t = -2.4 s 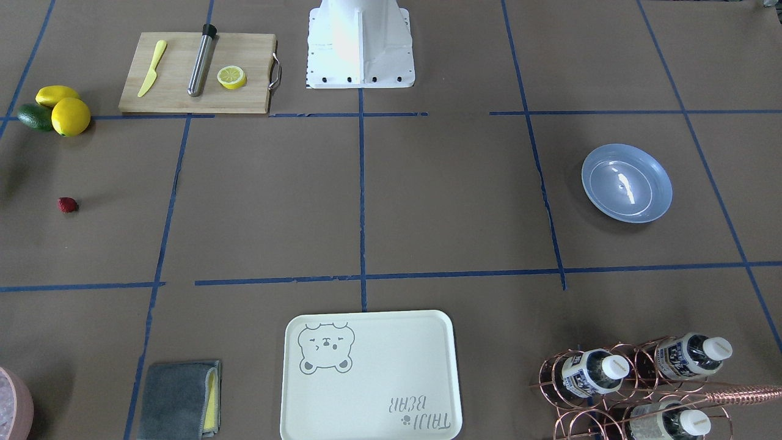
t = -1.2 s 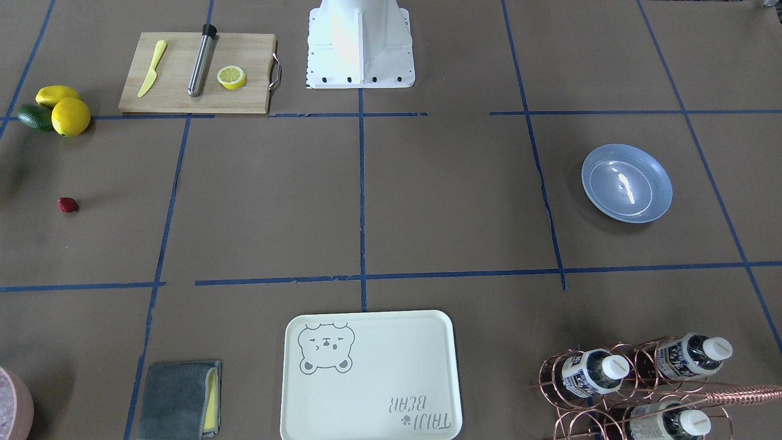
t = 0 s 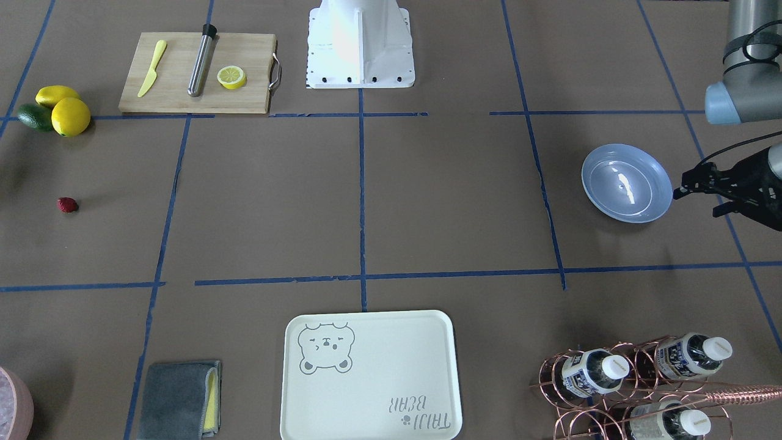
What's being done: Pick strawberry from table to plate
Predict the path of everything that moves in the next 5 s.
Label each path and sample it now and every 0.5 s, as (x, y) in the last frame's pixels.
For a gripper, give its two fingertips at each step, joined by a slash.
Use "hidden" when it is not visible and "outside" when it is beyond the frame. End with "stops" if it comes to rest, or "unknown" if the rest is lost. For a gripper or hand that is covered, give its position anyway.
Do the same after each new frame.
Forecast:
blue plate: (627, 183) (627, 183) (627, 183) (625, 183) (590, 181) (555, 179) (511, 180) (453, 187) (395, 193) (363, 197) (362, 197)
robot's left gripper: (712, 212)/(675, 195) (693, 215)/(657, 199) (680, 212)/(647, 197) (672, 207)/(653, 199) (658, 202)/(654, 200) (621, 184)/(619, 183) (534, 178)/(532, 178) (443, 182)/(441, 182) (412, 193)/(410, 193) (406, 193)/(403, 192) (428, 196)/(402, 190)

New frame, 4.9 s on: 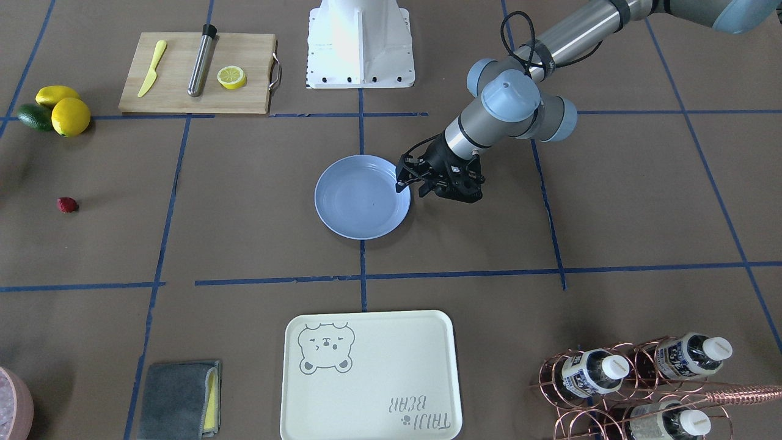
red strawberry: (68, 205) (68, 205) (68, 205) (68, 205) (68, 205) (86, 209) (106, 212) (126, 216) (236, 203) (319, 196) (362, 198)
robot's left gripper: (415, 193)/(400, 190) (460, 204)/(429, 197) (467, 205)/(436, 198) (467, 203)/(435, 195) (467, 203)/(435, 194) (467, 203)/(435, 194) (467, 202)/(435, 194) (472, 199)/(440, 190) (521, 210)/(488, 197) (609, 222)/(573, 207) (649, 221)/(611, 206)
robot's right gripper: outside (41, 218)/outside (69, 213)/(27, 212) (85, 206)/(45, 206) (87, 208)/(51, 207) (84, 206)/(52, 205) (80, 207)/(63, 207) (128, 217)/(115, 216) (254, 208)/(242, 206) (337, 192)/(323, 189) (371, 203)/(357, 199)

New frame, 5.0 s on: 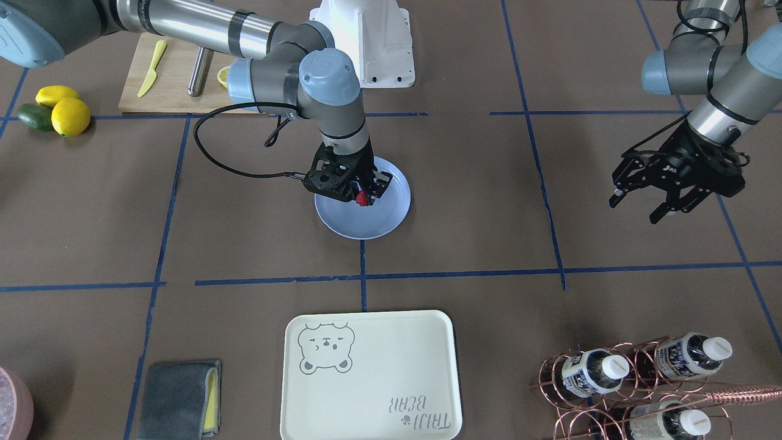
robot's left gripper: (649, 221)/(611, 206) (649, 221)/(612, 206) (649, 221)/(611, 205) (650, 220)/(612, 205) (672, 217)/(634, 201) (749, 214)/(706, 198) outside/(769, 187) outside/(775, 163) outside/(765, 141) outside/(765, 139) outside/(771, 149)
robot's right gripper: (371, 203)/(357, 199) (372, 201)/(359, 197) (371, 203)/(358, 199) (380, 203)/(345, 192) (297, 178)/(255, 167) (94, 170)/(47, 165) outside outside outside outside outside

